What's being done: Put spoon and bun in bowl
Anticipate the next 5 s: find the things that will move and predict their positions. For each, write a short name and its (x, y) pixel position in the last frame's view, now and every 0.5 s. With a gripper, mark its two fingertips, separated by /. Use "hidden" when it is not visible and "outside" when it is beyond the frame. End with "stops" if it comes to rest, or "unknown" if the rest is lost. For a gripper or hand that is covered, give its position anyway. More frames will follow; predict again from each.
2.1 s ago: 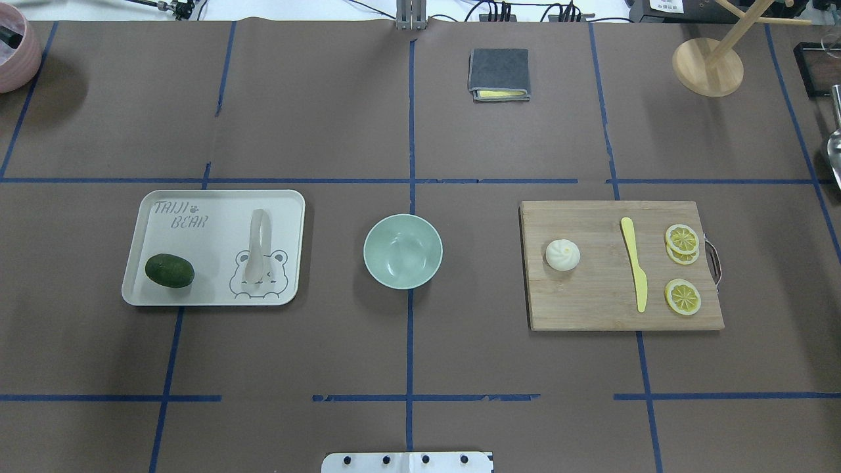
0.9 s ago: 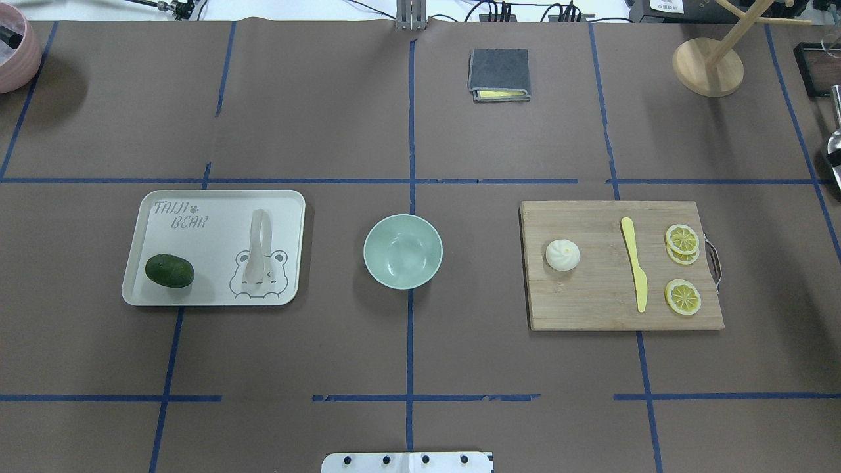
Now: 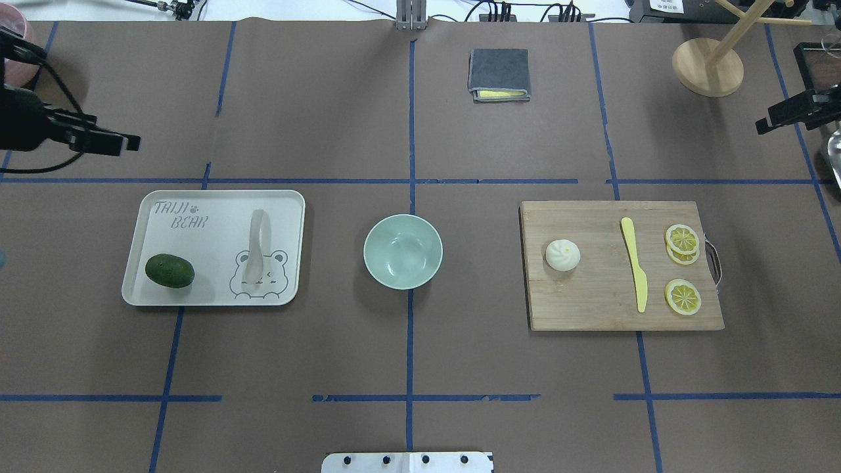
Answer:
white soup spoon: (255, 247) (255, 247) (255, 247) (255, 247) (255, 246) (267, 240) (333, 218) (376, 226) (397, 240) stops
robot's left gripper: (95, 125)/(135, 144) (165, 183)/(212, 193) (223, 217)/(265, 218) (236, 230)/(271, 230) (257, 229)/(267, 229) (267, 225)/(275, 225) (326, 201)/(335, 199) (380, 208)/(388, 204) (378, 221)/(397, 214) (310, 189)/(362, 192) (154, 87)/(201, 117)
robot's right gripper: (761, 129)/(806, 124) (754, 127)/(801, 123) (754, 127)/(801, 123) (754, 127)/(801, 123) (755, 127)/(802, 123) (755, 126)/(802, 122) (755, 126)/(802, 122) (755, 127)/(802, 122) (746, 127)/(793, 122) (694, 127)/(738, 117) (628, 136)/(672, 123)

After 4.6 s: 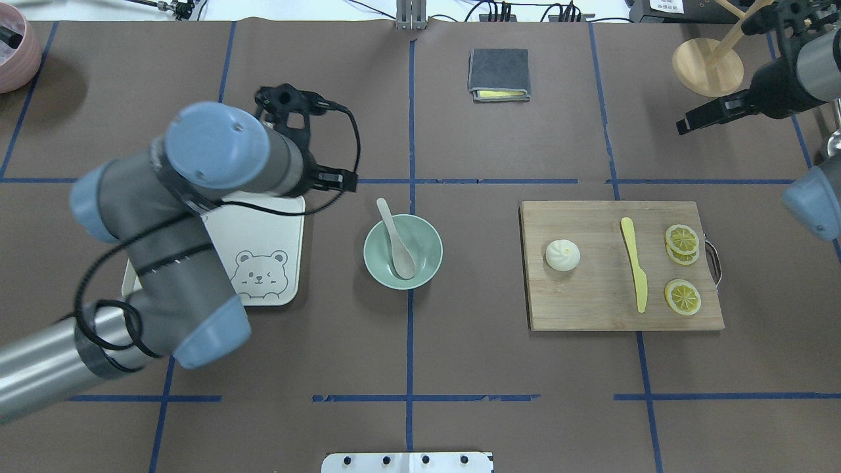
white steamed bun: (562, 255) (562, 255) (562, 255) (562, 255) (562, 255) (561, 255) (552, 255) (504, 252) hidden (394, 264) (394, 264)
robot's left gripper: (292, 175)/(344, 182) (122, 74)/(168, 107) outside outside outside outside outside outside outside outside outside
robot's right gripper: (682, 129)/(725, 117) (618, 135)/(663, 123) (570, 170)/(622, 158) (565, 206)/(615, 192) (548, 241)/(592, 228) (547, 258)/(582, 247) (554, 258)/(571, 253) (507, 253)/(513, 251) (412, 245)/(417, 244) (389, 256)/(411, 254) (398, 229)/(449, 222)

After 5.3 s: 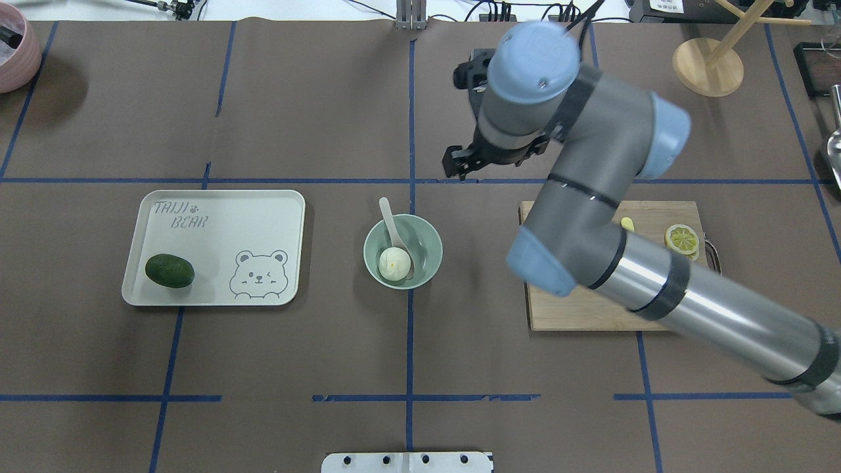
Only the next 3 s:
robot's right gripper: (463, 176)/(514, 163) (638, 113)/(682, 92) (820, 127)/outside outside outside outside outside

